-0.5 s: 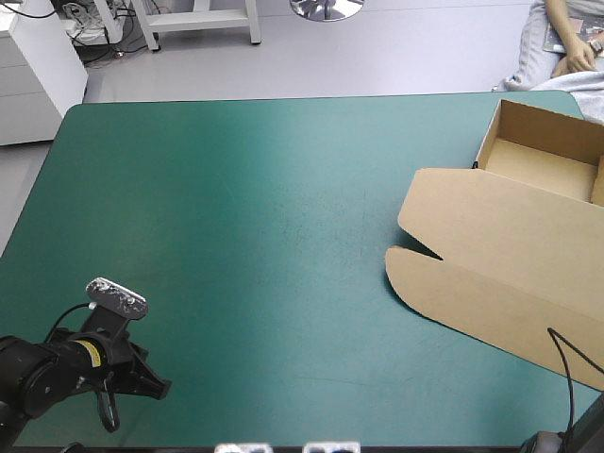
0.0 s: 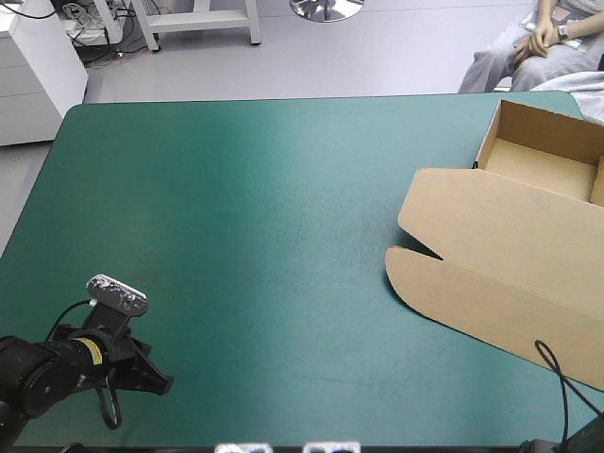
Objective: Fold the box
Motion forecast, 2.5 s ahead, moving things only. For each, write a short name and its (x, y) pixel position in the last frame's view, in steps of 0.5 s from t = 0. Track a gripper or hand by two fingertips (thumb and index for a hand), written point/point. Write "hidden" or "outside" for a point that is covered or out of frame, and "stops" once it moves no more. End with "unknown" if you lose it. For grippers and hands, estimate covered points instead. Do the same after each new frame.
left gripper: (172, 381)/(150, 347) (175, 372)/(154, 336) (175, 367)/(155, 328) (162, 383)/(144, 334) (163, 406)/(145, 359) (164, 409)/(146, 362)
right gripper: outside outside (443, 265)/(457, 239) (460, 369)/(474, 317) (465, 416)/(477, 351) (463, 418)/(476, 356)
hand on the left: (547, 45)/(545, 56) (522, 31)/(517, 41) (504, 21)/(498, 31) (525, 34)/(523, 44) (548, 47)/(545, 57) (504, 46)/(500, 57)
hand on the right: (516, 44)/(512, 60) (499, 27)/(491, 40) (486, 16)/(477, 26) (502, 31)/(493, 44) (515, 51)/(510, 65) (481, 42)/(474, 56)

